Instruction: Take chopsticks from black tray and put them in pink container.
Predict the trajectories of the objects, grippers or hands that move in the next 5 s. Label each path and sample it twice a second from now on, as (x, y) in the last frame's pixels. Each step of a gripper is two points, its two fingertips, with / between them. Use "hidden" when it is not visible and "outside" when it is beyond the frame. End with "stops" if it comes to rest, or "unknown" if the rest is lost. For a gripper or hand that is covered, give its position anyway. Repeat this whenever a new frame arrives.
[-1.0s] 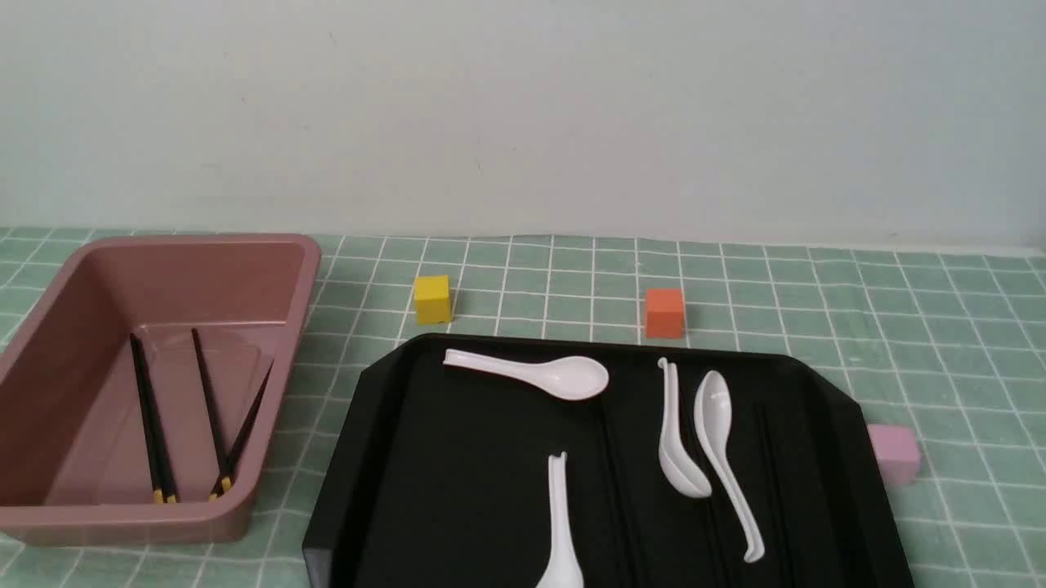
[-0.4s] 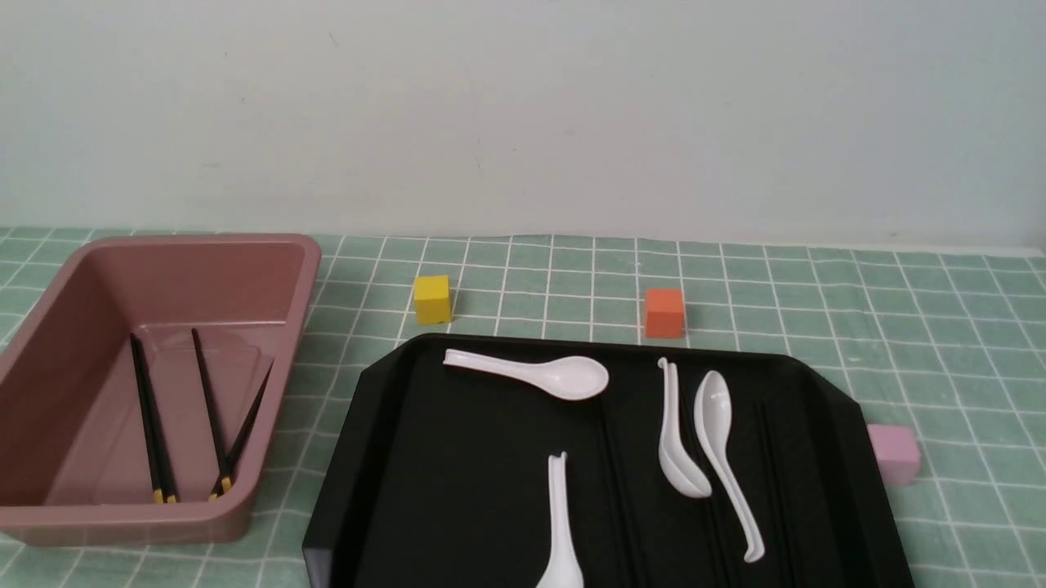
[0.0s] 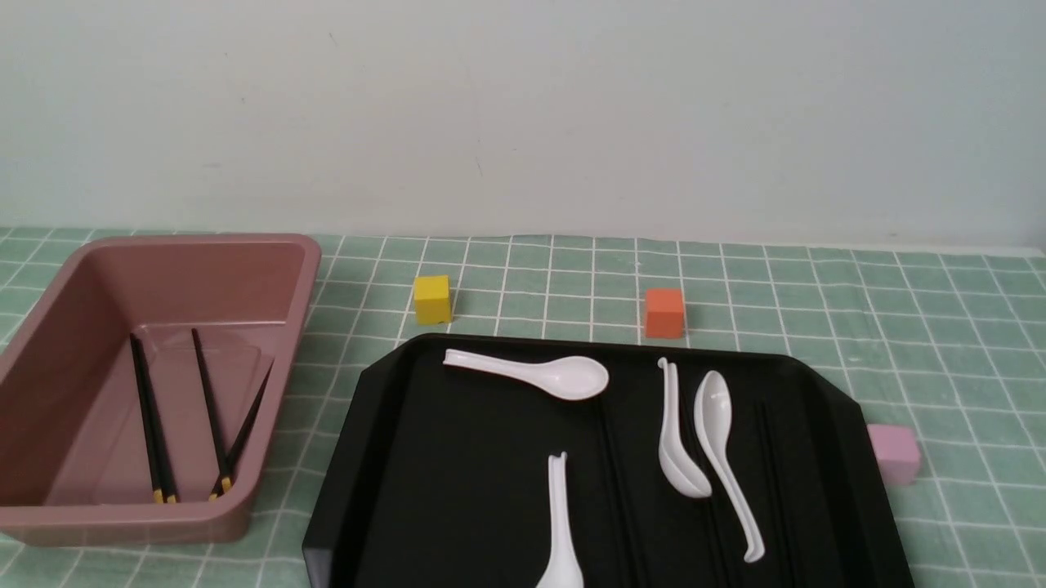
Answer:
robot's left gripper: outside outside (115, 583)/(112, 569) (104, 548)/(104, 548) (278, 568)/(278, 568) (564, 548)/(598, 546) (634, 565)/(688, 560) (645, 552)/(698, 547) (643, 555)/(695, 551) (641, 561)/(681, 559) (666, 500)/(686, 498)

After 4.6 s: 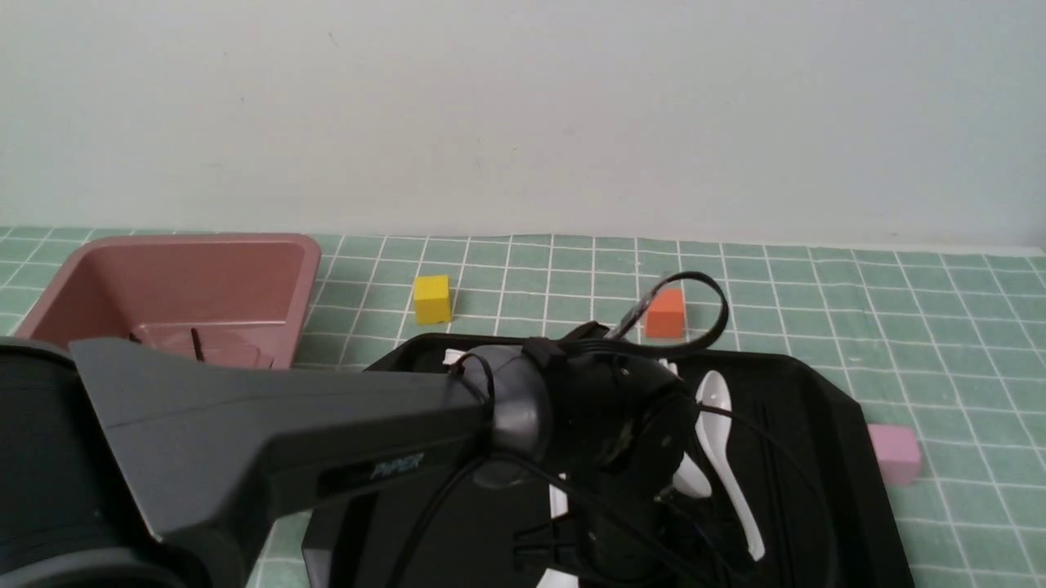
black chopstick with gold band: hidden hidden (242, 321) (149, 375) (161, 408) stops
black chopstick with gold band: hidden hidden (253, 321) (168, 375) (193, 408) stops
robot's left gripper: (642, 563)/(669, 562) (665, 430)/(687, 428) (219, 336)/(241, 334) (162, 340)/(181, 334) (167, 376)/(209, 364) (110, 432)/(110, 432) outside outside outside stops

